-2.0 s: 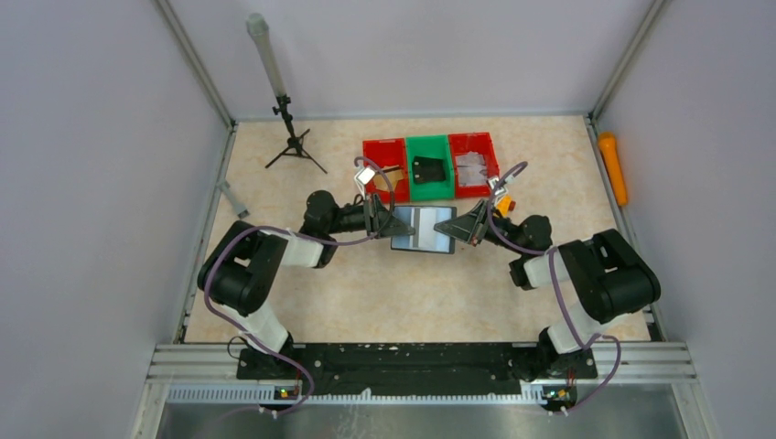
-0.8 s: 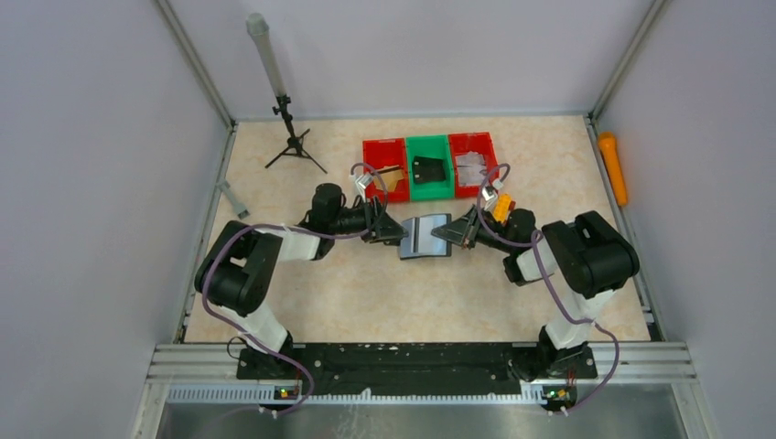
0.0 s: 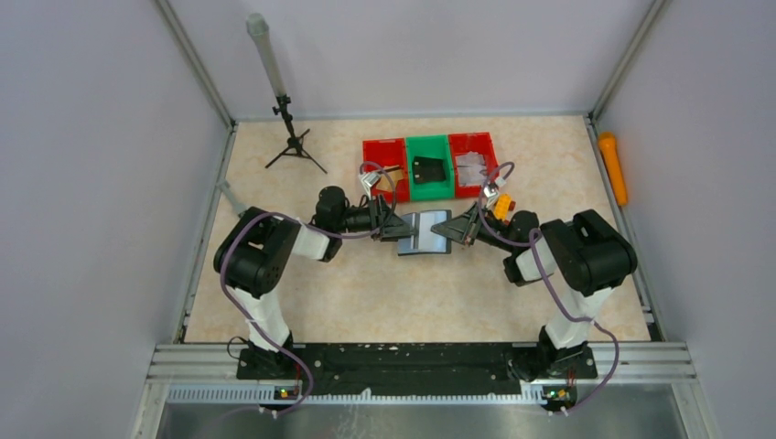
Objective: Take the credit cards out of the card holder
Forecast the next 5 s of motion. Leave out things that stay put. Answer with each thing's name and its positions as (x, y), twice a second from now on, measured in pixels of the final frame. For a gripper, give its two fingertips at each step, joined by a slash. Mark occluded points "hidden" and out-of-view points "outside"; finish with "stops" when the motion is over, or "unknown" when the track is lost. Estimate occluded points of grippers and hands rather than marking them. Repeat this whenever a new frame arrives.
silver card with black stripe: (422, 232) (421, 230) (414, 229) (407, 230) (400, 233) (406, 229) (414, 226) (418, 228) (427, 220) (462, 184) (476, 165)
robot's left gripper: (414, 233)/(415, 230) (414, 230)/(414, 230) (404, 227)/(404, 227) (399, 229)/(399, 229) (393, 231)/(393, 231) (398, 226)/(398, 226) (404, 226)/(404, 226) (408, 228)/(408, 228) (399, 225)/(406, 229) (369, 224)/(389, 223) (365, 229)/(391, 229)
robot's right gripper: (433, 227)/(433, 227) (433, 227)/(433, 227) (435, 226)/(435, 226) (435, 232)/(436, 232) (437, 237)/(442, 242) (450, 212)/(469, 216) (426, 230)/(434, 223) (422, 228)/(423, 226) (427, 221)/(427, 221) (467, 184)/(467, 184) (480, 162)/(480, 162)

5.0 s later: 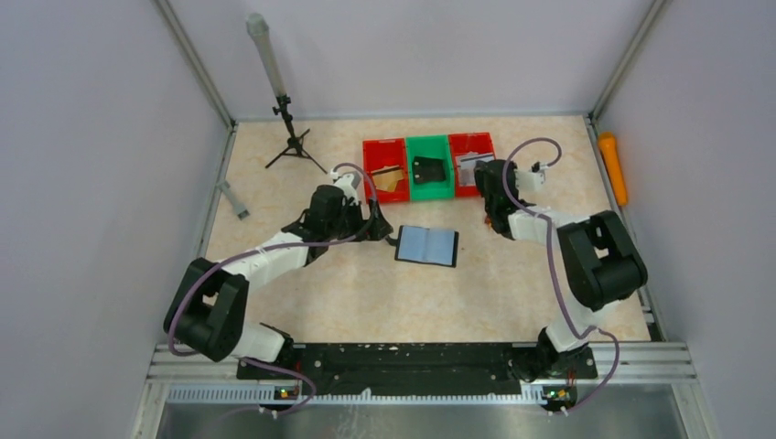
black card holder with blue lining: (427, 246) (427, 246) (427, 246) (427, 246) (427, 246) (426, 245) (420, 240) (424, 241) (420, 229) stops
robot's left gripper: (365, 229)/(392, 229) (370, 232)/(396, 232) (374, 234)/(397, 234) (375, 239)/(394, 239) (384, 242)/(394, 242) (391, 239)/(391, 239) (396, 229)/(396, 229) (403, 233)/(403, 233) (403, 233)/(403, 233) (400, 233)/(400, 233) (395, 237)/(395, 237)
robot's right gripper: (480, 162)/(480, 162) (473, 153)/(473, 153) (472, 147)/(472, 154) (476, 149)/(478, 157) (444, 187)/(451, 189) (430, 227)/(438, 227) (411, 241)/(427, 239) (406, 242)/(421, 241) (412, 237)/(415, 237) (420, 237)/(428, 237) (432, 224)/(454, 226)

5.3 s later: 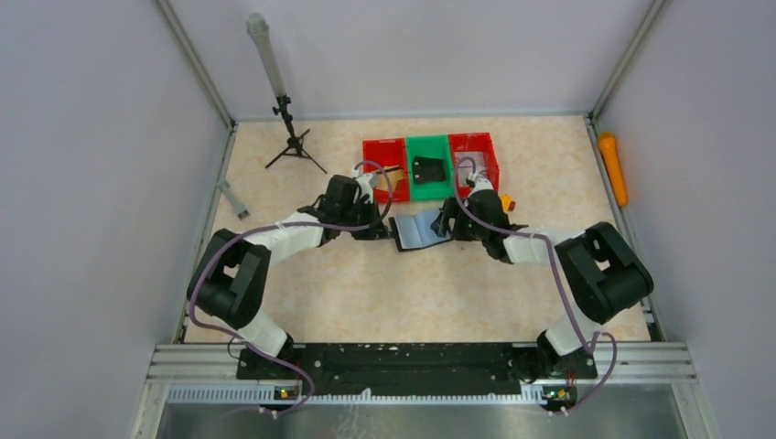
robot's left gripper: (389, 236)/(389, 236) (390, 239)/(390, 239) (398, 237)/(398, 237) (401, 237)/(401, 237) (392, 243)/(392, 243) (389, 240)/(398, 241) (387, 231)/(396, 233) (390, 231)/(400, 233) (389, 230)/(398, 232) (375, 223)/(391, 225) (316, 211)/(350, 206)
robot's right gripper: (433, 226)/(455, 228) (430, 233)/(434, 234) (417, 231)/(420, 231) (407, 237)/(411, 236) (406, 241)/(411, 240) (411, 240)/(415, 240) (418, 244)/(418, 244) (419, 234)/(419, 234) (422, 223)/(422, 223) (429, 214)/(429, 214) (490, 200)/(491, 200)

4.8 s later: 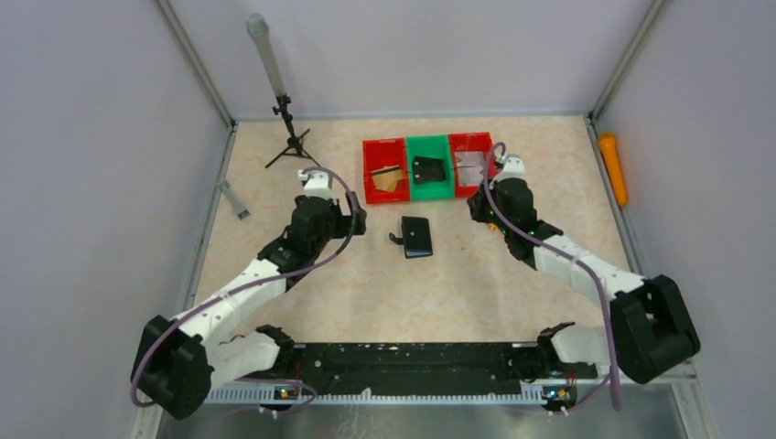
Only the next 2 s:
robot's left gripper: (332, 214)/(364, 212) (293, 220)/(329, 215) (270, 223)/(304, 215) (258, 213)/(291, 204) (261, 207)/(293, 200)
robot's right gripper: (470, 199)/(471, 199) (508, 215)/(529, 218) (531, 214)/(555, 219) (532, 214)/(559, 219) (523, 208)/(550, 210)

